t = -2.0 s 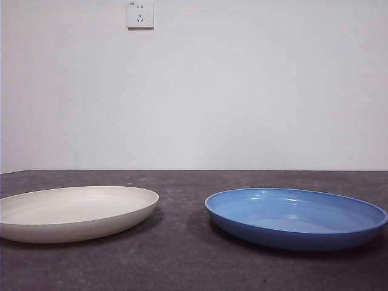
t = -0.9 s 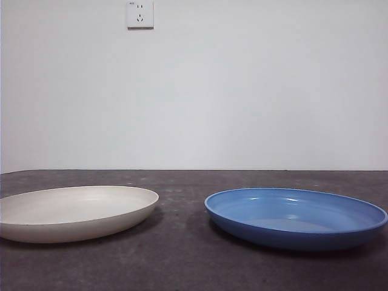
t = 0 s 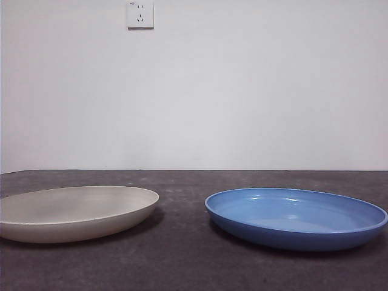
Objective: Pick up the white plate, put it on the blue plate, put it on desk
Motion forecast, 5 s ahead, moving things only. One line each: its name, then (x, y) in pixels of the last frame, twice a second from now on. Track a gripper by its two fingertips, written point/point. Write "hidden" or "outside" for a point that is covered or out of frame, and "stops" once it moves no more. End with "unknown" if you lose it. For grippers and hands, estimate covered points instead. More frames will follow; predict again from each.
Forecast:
left gripper: outside outside outside outside outside (41, 96)/(0, 121) (46, 133)/(0, 158) (50, 173)/(0, 199) (44, 189)/(0, 213) (30, 203)/(0, 220) (11, 215)/(0, 222)

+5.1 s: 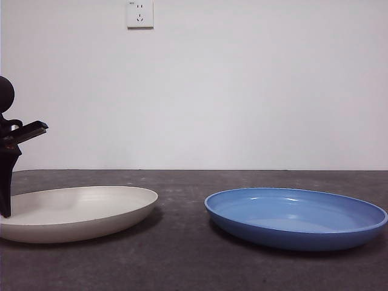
white plate: (72, 215) (96, 172) (168, 116) (245, 122) (282, 162) (296, 192) (298, 197) (296, 205) (293, 207) stops
left gripper: (7, 218)/(0, 223) (31, 163)/(21, 169) (97, 110)/(88, 117) (166, 121)/(161, 131) (201, 159)/(197, 169) (216, 183)/(210, 192) (216, 187)/(210, 196) (230, 174)/(205, 192) (250, 126)/(194, 160) (246, 84)/(187, 119) outside

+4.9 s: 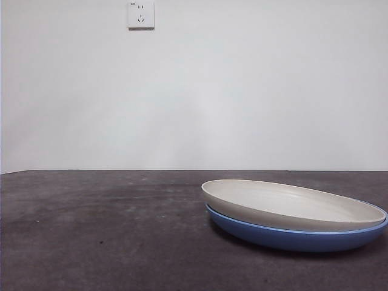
white plate: (293, 207) (293, 207) (293, 207) (293, 207) (293, 207) (293, 207) (292, 207) (291, 207) (285, 204) (274, 196) (234, 161)
blue plate: (296, 219) (296, 219) (296, 219) (296, 219) (296, 219) (296, 219) (296, 219) (294, 219) (289, 217) (278, 210) (237, 174)
right gripper: outside outside outside outside (337, 73)/(387, 105) (319, 140)/(384, 174) (322, 175)/(381, 206) (329, 193)/(367, 210) (339, 205)/(359, 211) (343, 205)/(354, 210) (300, 168)/(310, 172)

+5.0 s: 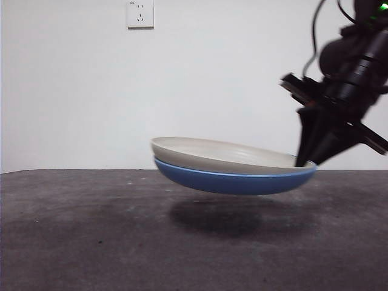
white plate: (232, 159) (207, 171) (198, 200) (199, 204) stops
blue plate: (235, 172) (211, 183) (202, 213) (203, 216) stops
right gripper: (298, 167)/(308, 170) (274, 177)/(283, 178) (268, 204)/(278, 203) (263, 194)/(287, 201) (257, 144)/(312, 170) (299, 8)/(365, 41) outside outside outside outside outside

